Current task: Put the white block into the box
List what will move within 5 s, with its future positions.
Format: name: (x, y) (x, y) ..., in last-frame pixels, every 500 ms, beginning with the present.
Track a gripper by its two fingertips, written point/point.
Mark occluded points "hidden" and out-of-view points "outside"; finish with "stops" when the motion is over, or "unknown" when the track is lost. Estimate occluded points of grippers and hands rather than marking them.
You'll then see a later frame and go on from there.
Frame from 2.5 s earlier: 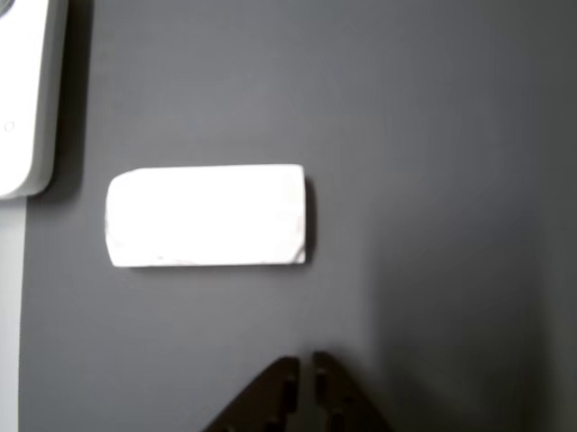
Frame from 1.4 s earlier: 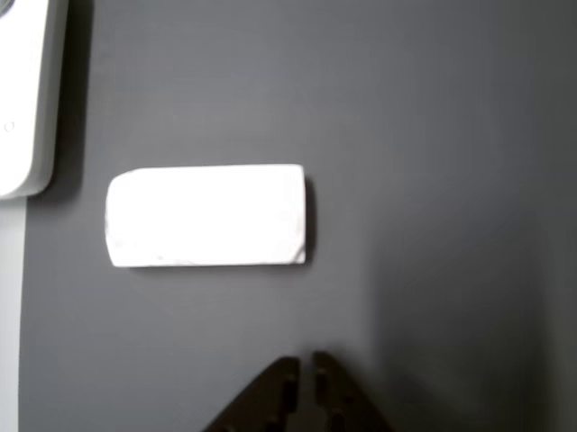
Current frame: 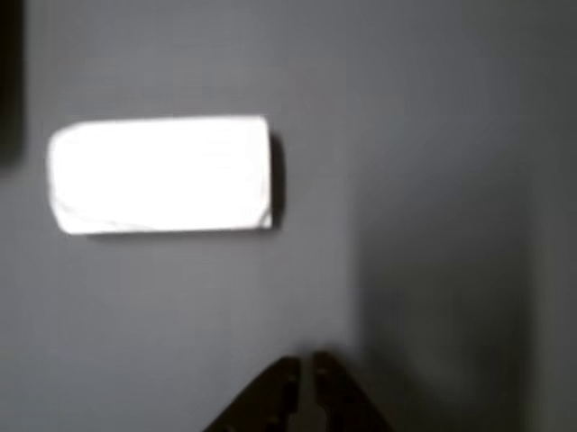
white block: (160, 175) (182, 214) (191, 255) (213, 303) (245, 313) (271, 300) (281, 292) (262, 282) (258, 272) (264, 264) (259, 257)

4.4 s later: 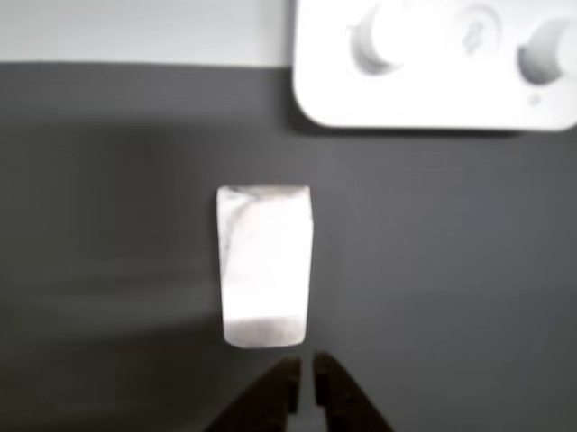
white block: (265, 266) (259, 257) (261, 258) (266, 266) (252, 277) (217, 294) (218, 307) (220, 318) (222, 328) (218, 344) (254, 350)
black gripper: (293, 359)/(320, 354) (293, 359)/(320, 354) (270, 356)/(318, 352) (175, 357)/(319, 352) (111, 359)/(319, 352) (97, 362)/(318, 351) (104, 361)/(318, 351) (114, 359)/(318, 351) (132, 354)/(318, 351) (152, 351)/(319, 351) (192, 348)/(321, 351)

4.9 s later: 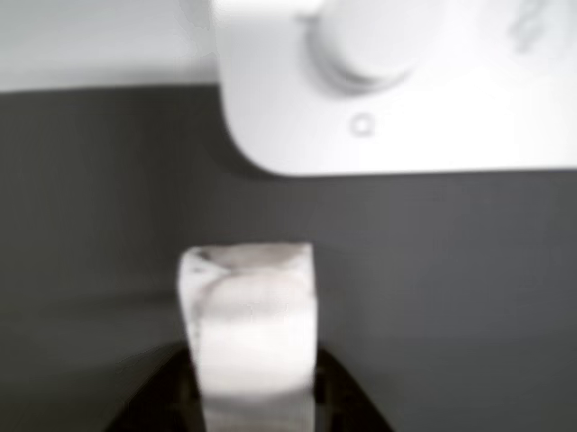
white block: (252, 351) (265, 347) stops
black gripper: (188, 348)/(320, 351) (206, 349)/(326, 352) stops

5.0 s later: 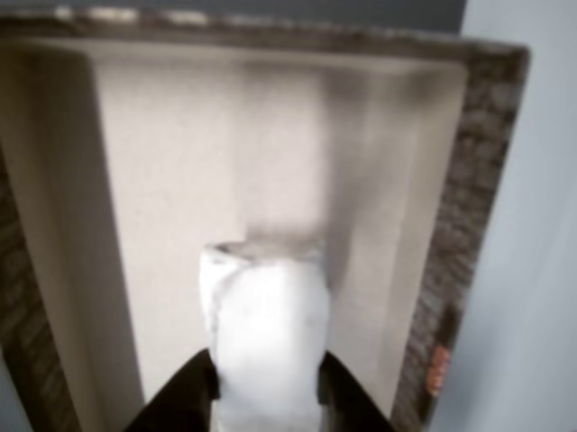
white block: (266, 344) (266, 344) (266, 323) (248, 299) (252, 293) (350, 329) (423, 355) hidden hidden hidden hidden
black gripper: (206, 349)/(326, 352) (206, 349)/(326, 352) (132, 359)/(321, 352) (84, 366)/(317, 352) (97, 364)/(318, 352) (150, 354)/(318, 352) (211, 351)/(319, 352) (260, 356)/(319, 353) (292, 359)/(320, 354) stops

